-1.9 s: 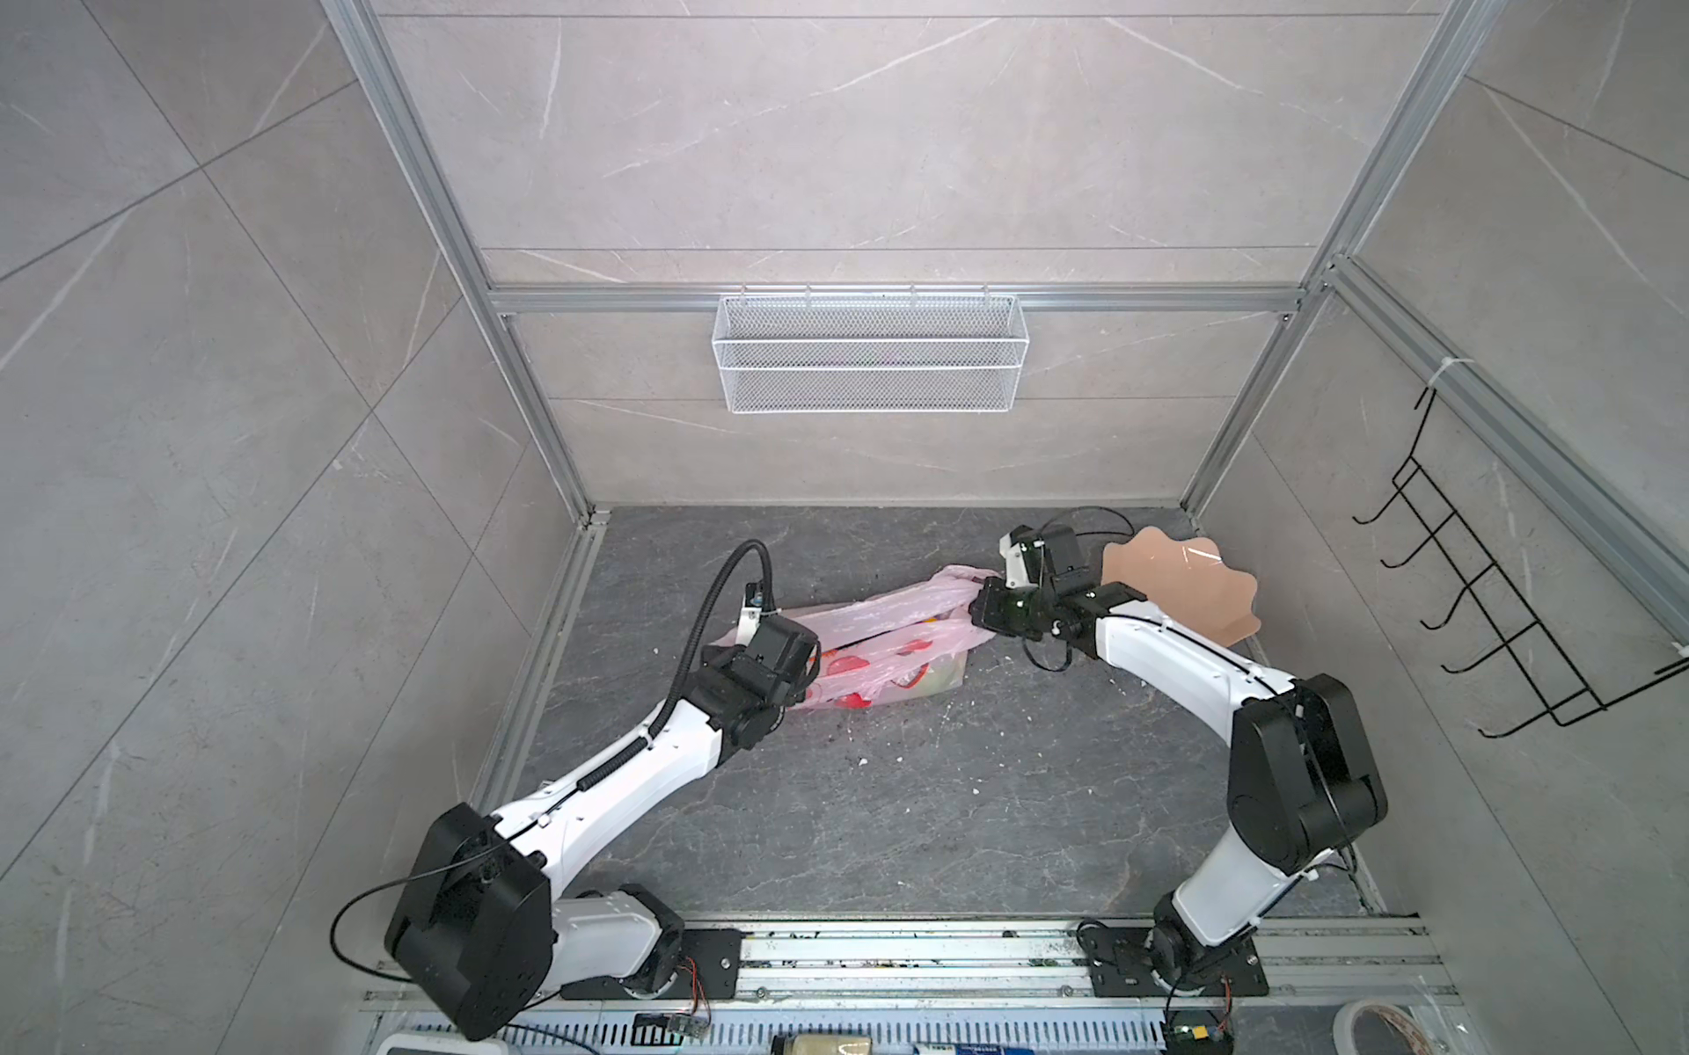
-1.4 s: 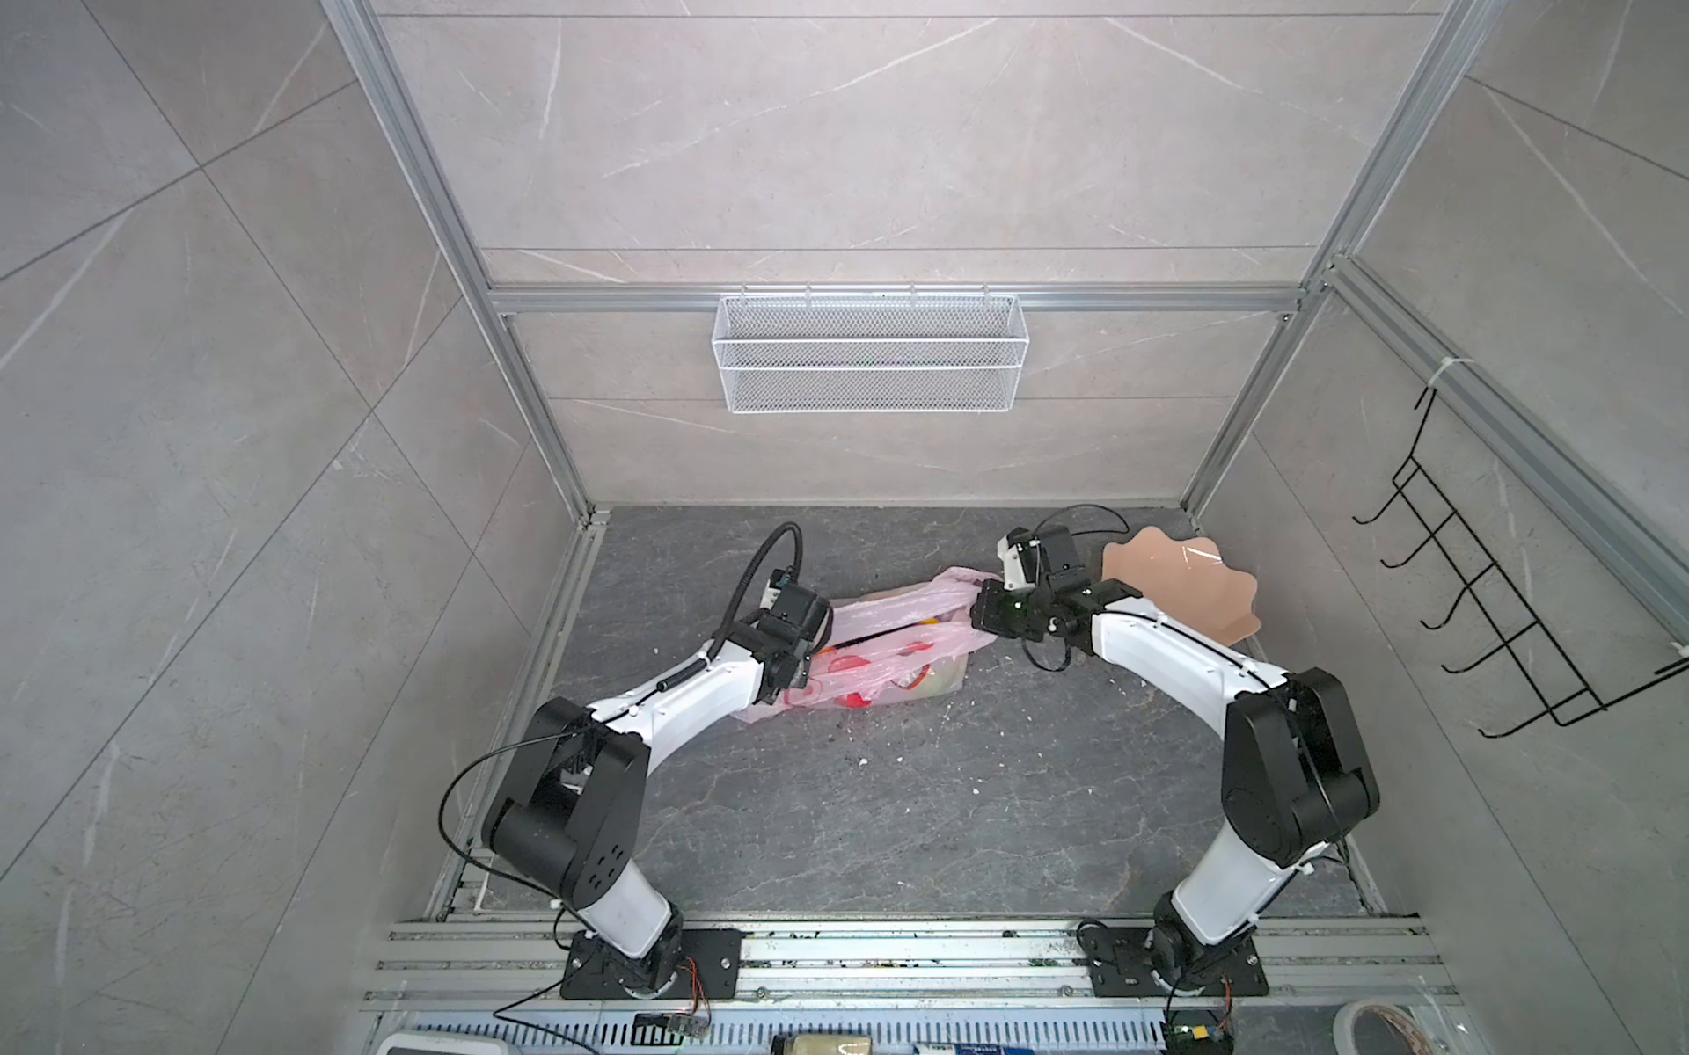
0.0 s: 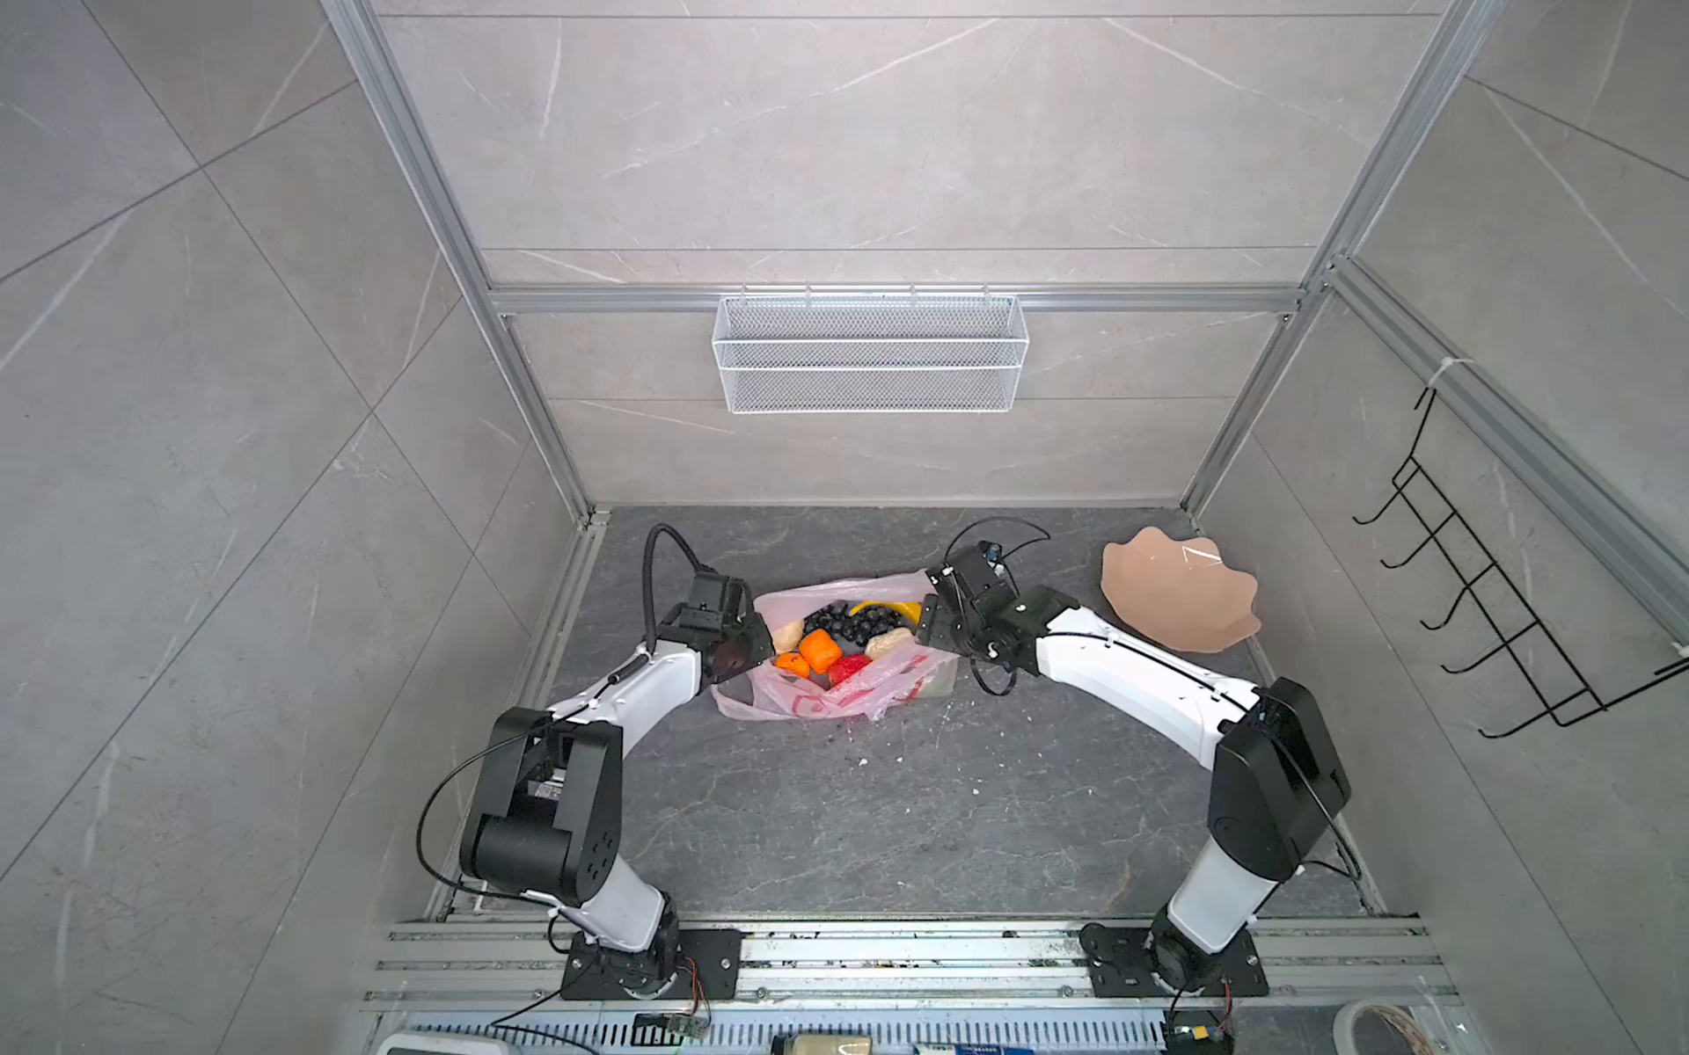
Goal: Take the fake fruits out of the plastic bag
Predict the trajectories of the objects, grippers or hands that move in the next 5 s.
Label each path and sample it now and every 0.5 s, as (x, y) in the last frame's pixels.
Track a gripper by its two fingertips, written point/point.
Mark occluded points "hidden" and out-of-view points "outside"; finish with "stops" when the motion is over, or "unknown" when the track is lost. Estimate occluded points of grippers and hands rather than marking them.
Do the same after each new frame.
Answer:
yellow banana: (889, 612) (897, 615) (921, 633) hidden hidden hidden (904, 608) (884, 587) (897, 593) (920, 610) (897, 608)
right gripper: (926, 620)/(926, 636) (918, 628)/(921, 641) (947, 667)/(947, 681) (946, 677)/(946, 691) (928, 622)/(931, 638) (910, 606)/(915, 621) (933, 576)/(936, 589) (912, 570)/(915, 584) (925, 610)/(928, 626) (950, 647)/(953, 662) (930, 653)/(933, 667)

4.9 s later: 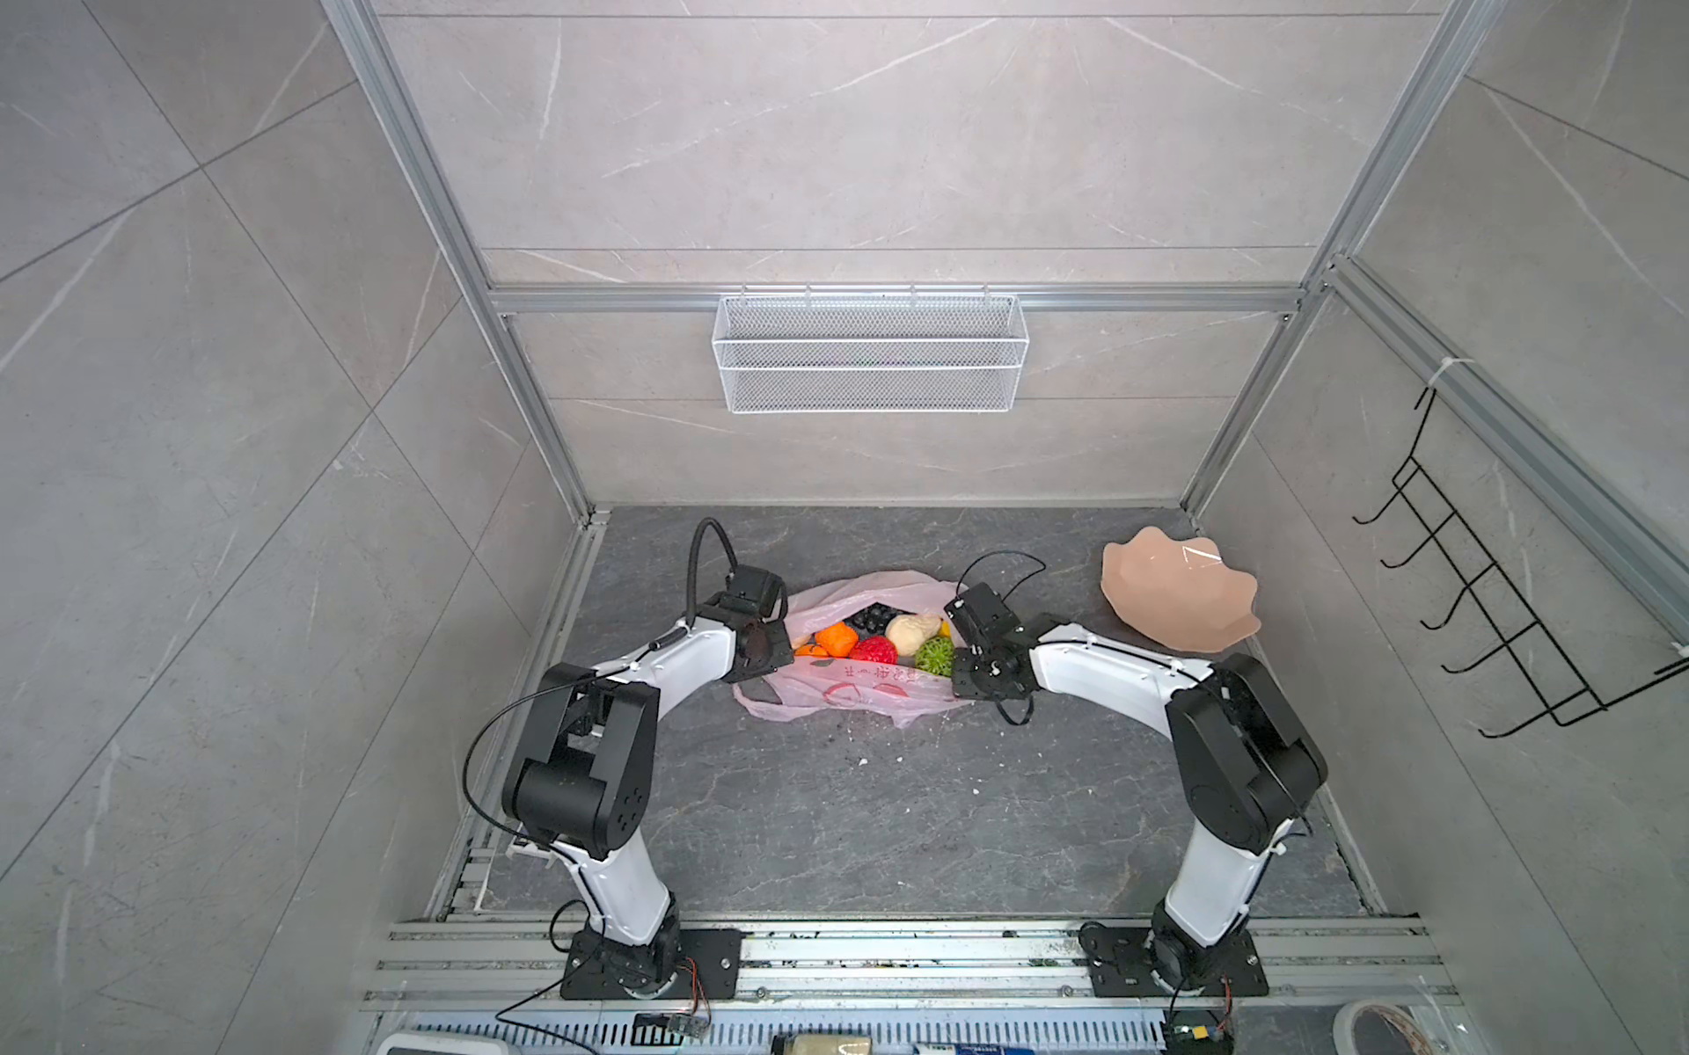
pink plastic bag: (850, 649) (785, 632) (784, 633) (773, 630) (769, 630) (784, 630) stops
peach scalloped bowl: (1180, 588) (1180, 588) (1180, 588) (1180, 588) (1180, 588) (1180, 588) (1180, 588) (1179, 588) (1174, 587) (1149, 579) (1124, 591)
green bumpy fruit: (934, 654) (848, 627) (837, 635) stops
cream pear: (911, 633) (826, 606) (816, 604) stops
red apple: (876, 654) (802, 634) (792, 638) stops
orange fruit: (837, 638) (757, 631) (747, 635) stops
dark grape bunch: (871, 620) (784, 595) (774, 596) stops
yellow banana: (929, 620) (810, 575) (795, 570) stops
left gripper: (792, 646)/(781, 662) (717, 656)/(707, 672) (730, 654)/(719, 670) (718, 655)/(707, 670) (718, 663)/(708, 679) (726, 683)/(715, 699) stops
right gripper: (955, 667)/(958, 680) (861, 613)/(864, 629) (853, 612)/(858, 628) (836, 601)/(841, 617) (829, 593)/(834, 610) (922, 589)/(922, 626) (1049, 607)/(1053, 637) (1150, 625)/(1157, 648) (1146, 627)/(1151, 642) (1147, 621)/(1150, 637) (1133, 632)/(1136, 647)

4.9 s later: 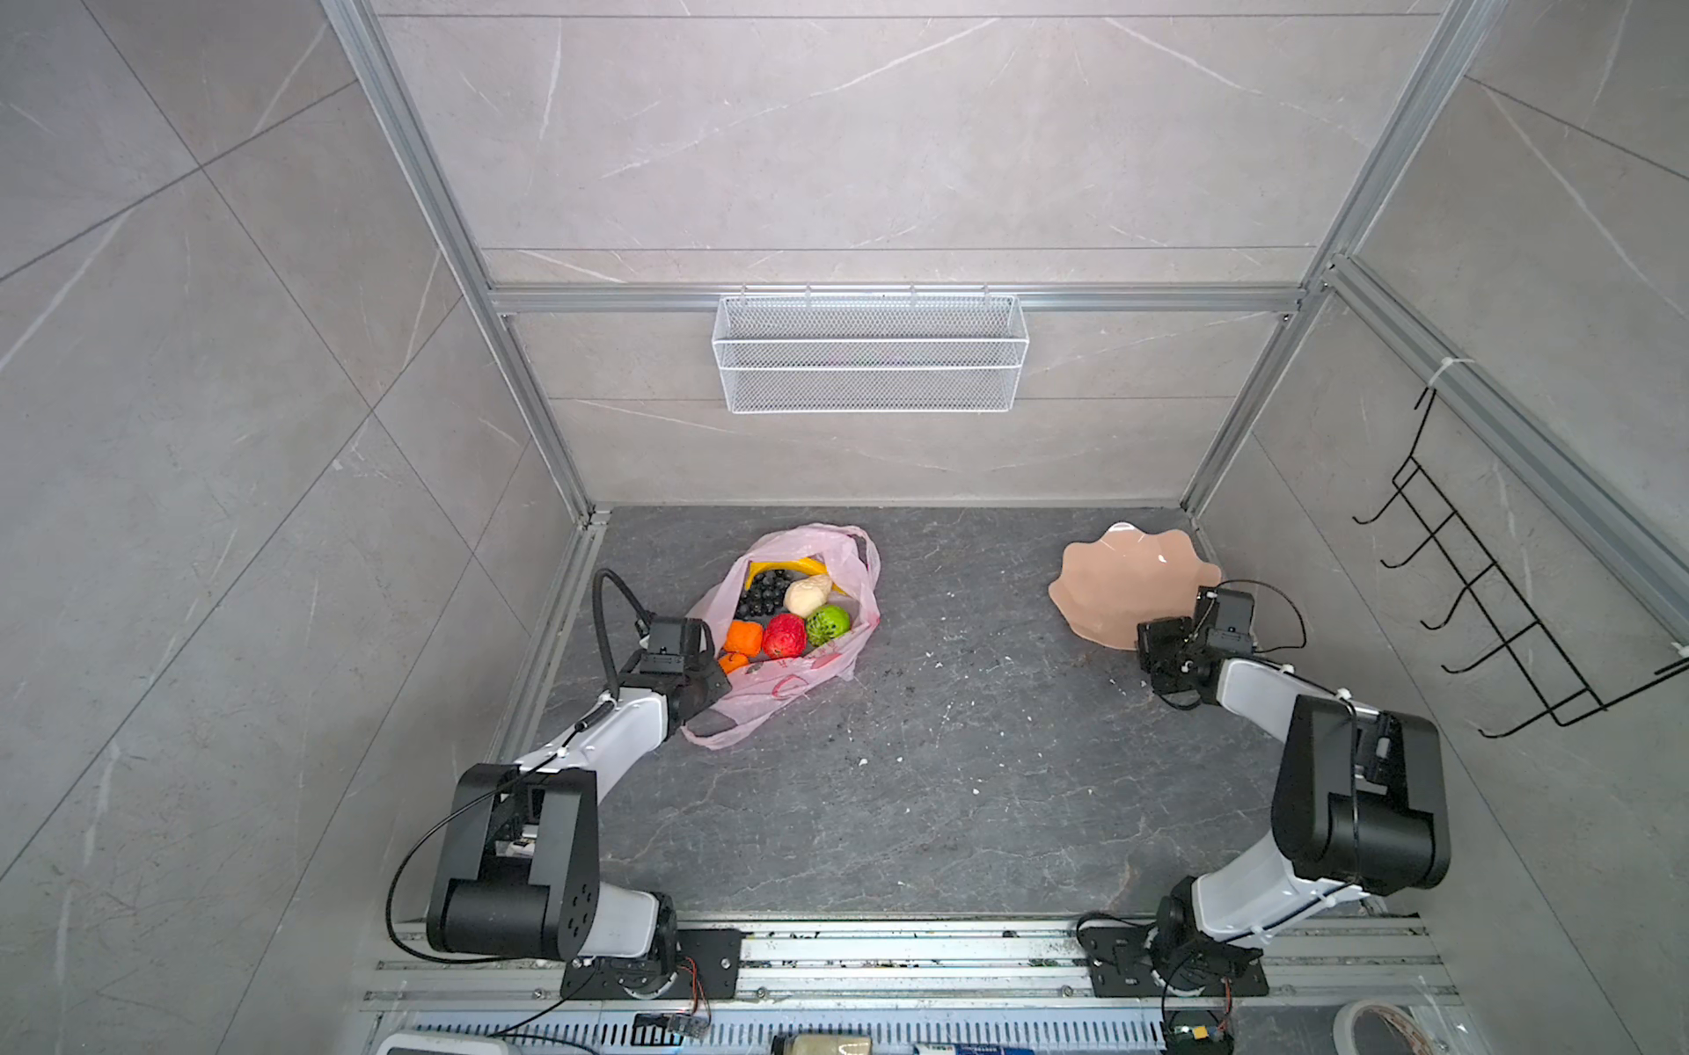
peach scalloped bowl: (1135, 588) (1050, 609) (976, 668) (921, 733) stops
left gripper: (728, 683)/(718, 699) (726, 680)/(715, 696) (725, 683)/(714, 698) (723, 686)/(713, 702) (725, 704)/(715, 720) (728, 723)/(717, 739) stops
right gripper: (1140, 628)/(1143, 644) (1090, 659)/(1093, 673) (1033, 710)/(1039, 722) (992, 762)/(998, 773) (952, 707)/(955, 729) (911, 652)/(912, 685) (837, 617)/(841, 653) (814, 615)/(825, 650) (803, 615)/(818, 649) stops

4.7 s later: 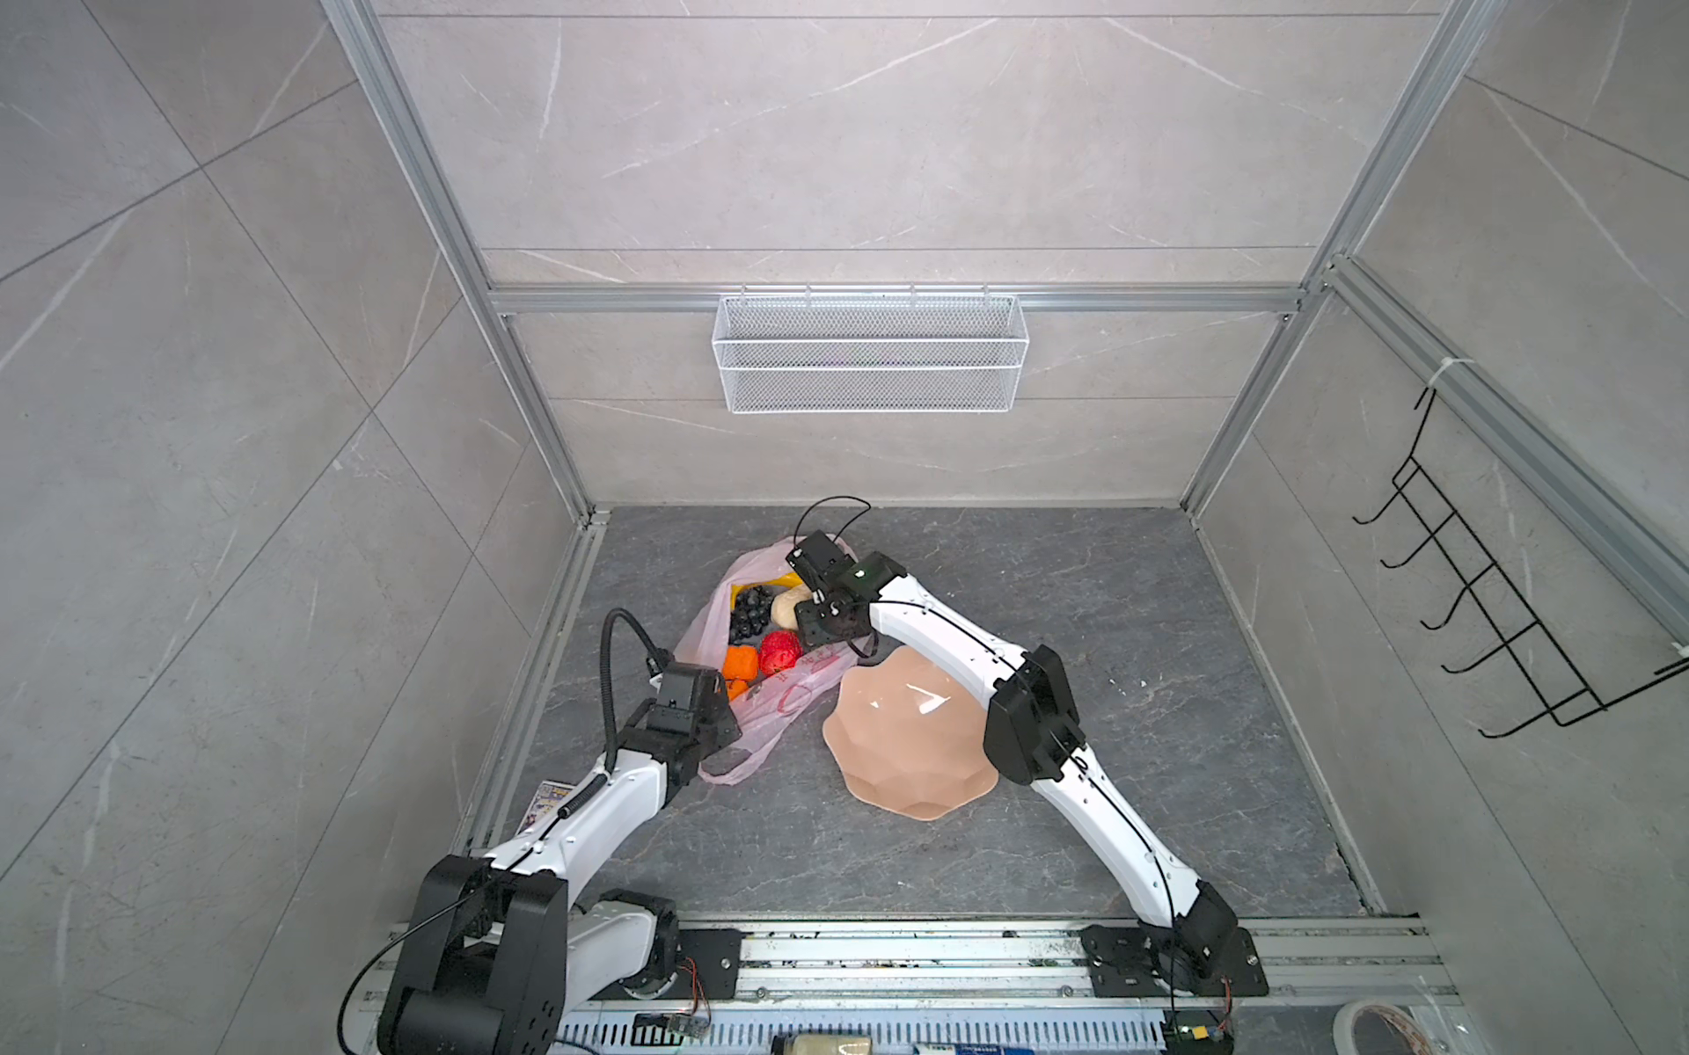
right gripper: (800, 617)/(818, 649) (797, 613)/(816, 644) (796, 612)/(816, 642) (825, 645)/(846, 676) (870, 699)/(892, 731) (873, 727)/(899, 755) (870, 739)/(902, 760) (866, 741)/(900, 762) (854, 730)/(889, 754) (820, 666)/(848, 696) (786, 594)/(805, 627)

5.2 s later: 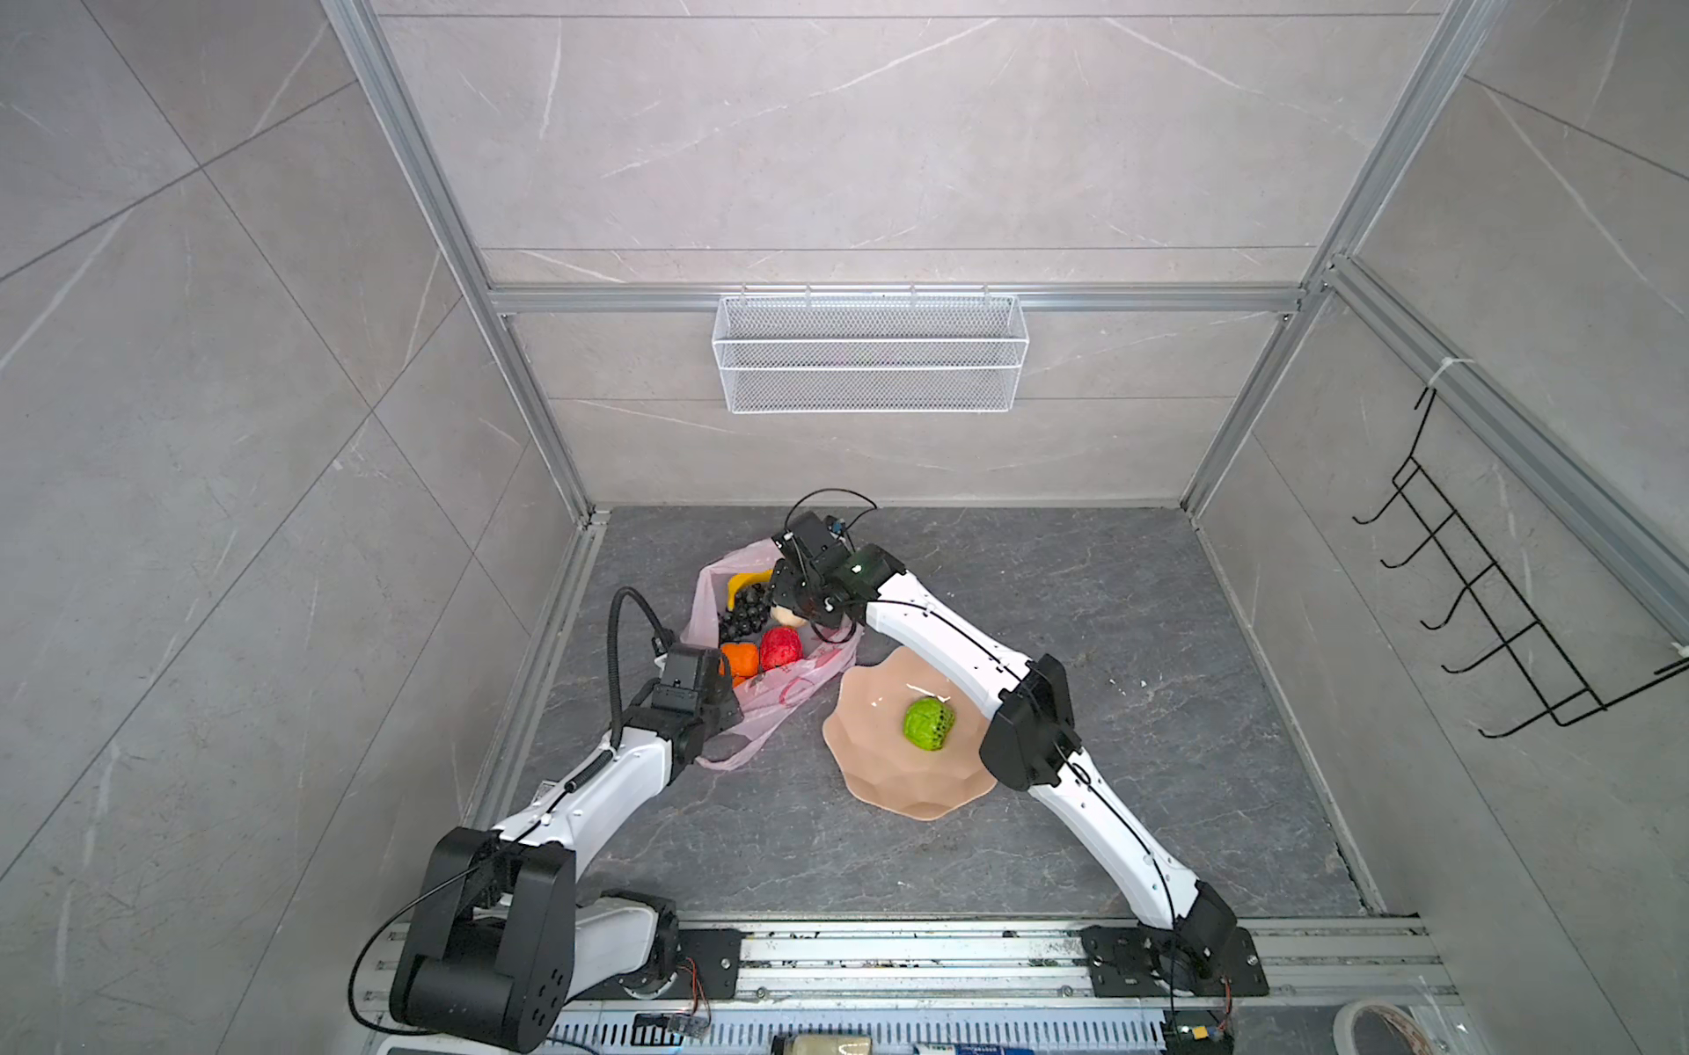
cream pear: (792, 607) (792, 607) (793, 608) (795, 609) (797, 609) (860, 647) hidden hidden hidden hidden hidden
yellow banana: (763, 580) (763, 580) (763, 580) (764, 581) (765, 583) (784, 577) (789, 573) (789, 572) (789, 572) (794, 578) (803, 593)
left gripper: (739, 704)/(728, 720) (739, 704)/(728, 720) (739, 704)/(728, 720) (737, 709)/(727, 725) (734, 718)/(724, 734) (759, 714)/(748, 730) (769, 712)/(759, 728) (771, 712)/(760, 728) (768, 712)/(757, 728) (763, 720)/(752, 736) (767, 753)/(757, 768)
right gripper: (776, 591)/(800, 625) (780, 595)/(801, 627) (783, 598)/(804, 628) (781, 604)/(802, 633) (777, 613)/(798, 642) (846, 659)/(873, 673) (863, 712)/(896, 714) (866, 736)/(903, 728) (863, 733)/(905, 723) (863, 731)/(911, 720) (823, 697)/(866, 698)

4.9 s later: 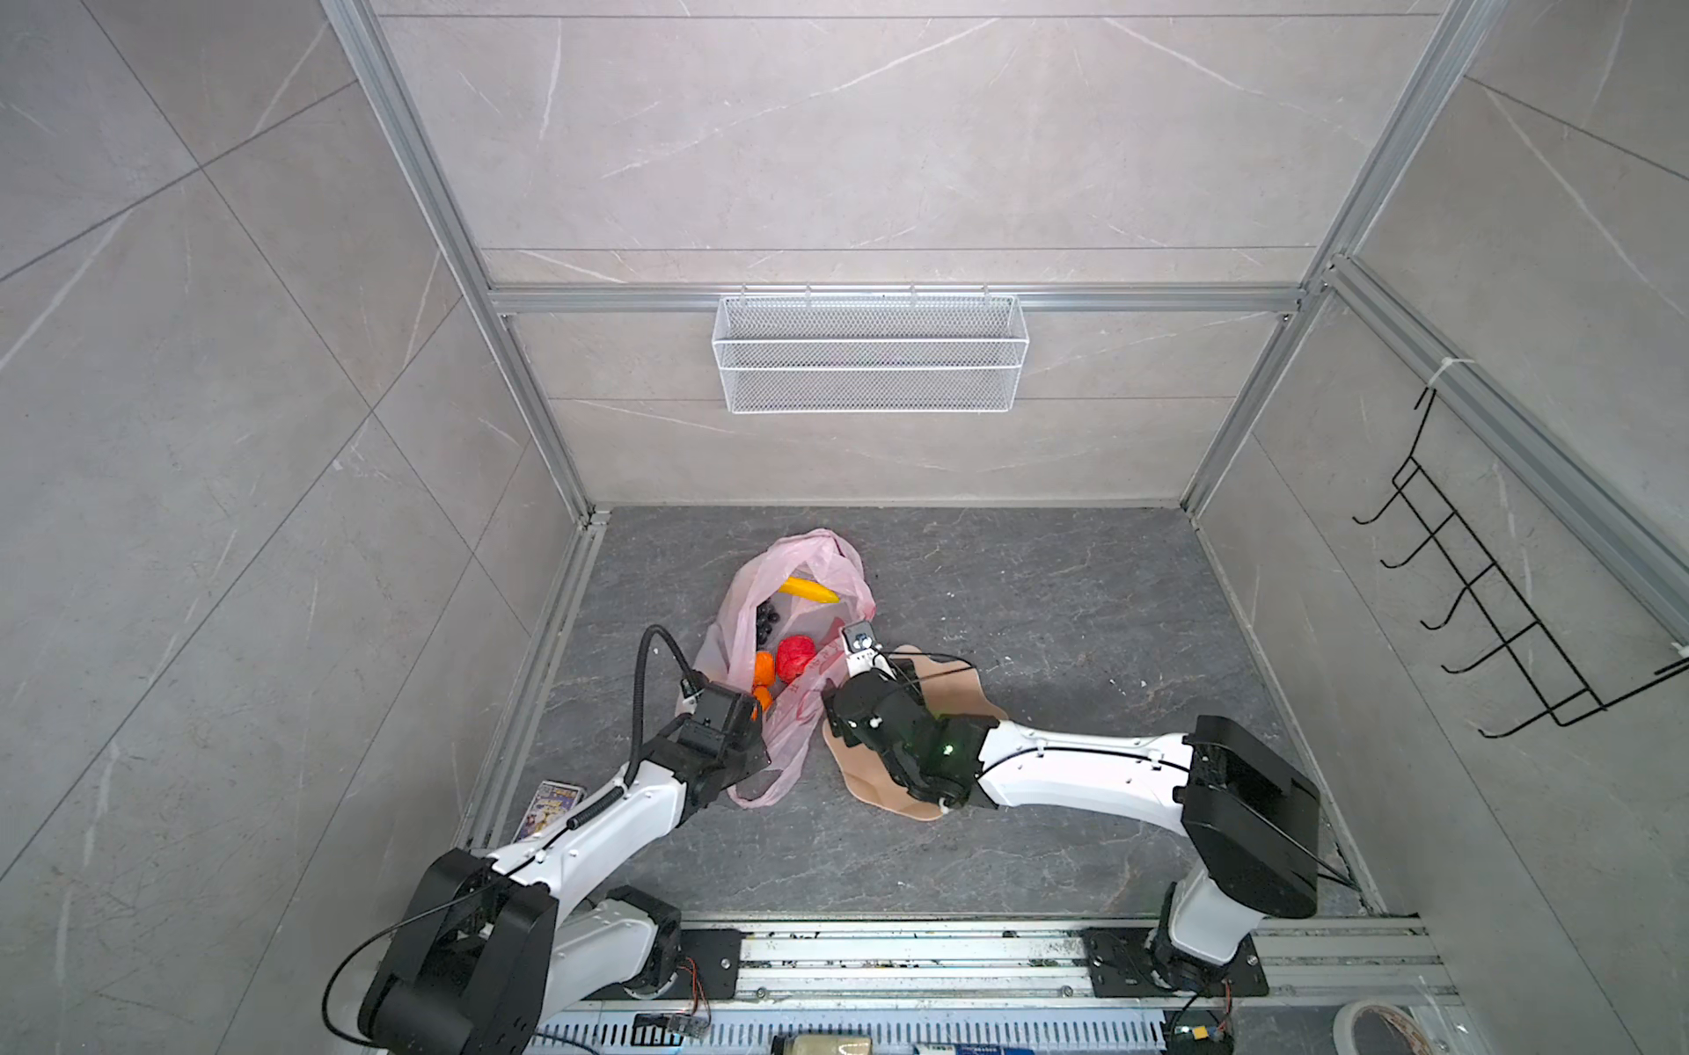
red apple: (797, 659) (797, 670) (800, 670) (802, 672) (801, 676) (801, 678) (811, 669) (842, 653) (895, 679) (912, 724) (912, 738)
left gripper: (765, 749)/(755, 765) (773, 762)/(763, 778) (786, 767)/(775, 783) (793, 771)/(783, 787) (791, 774)/(780, 790) (788, 777)/(777, 793) (781, 770)/(771, 786) (769, 748)/(758, 763) (761, 723)/(750, 739) stops
right gripper: (834, 709)/(881, 702) (794, 662)/(823, 688) (797, 656)/(827, 680) (793, 651)/(824, 672) (778, 660)/(817, 669) (781, 671)/(819, 675) (791, 666)/(829, 667) (820, 656)/(858, 653) (880, 689)/(915, 675) (895, 735)/(933, 719) (893, 749)/(933, 735)

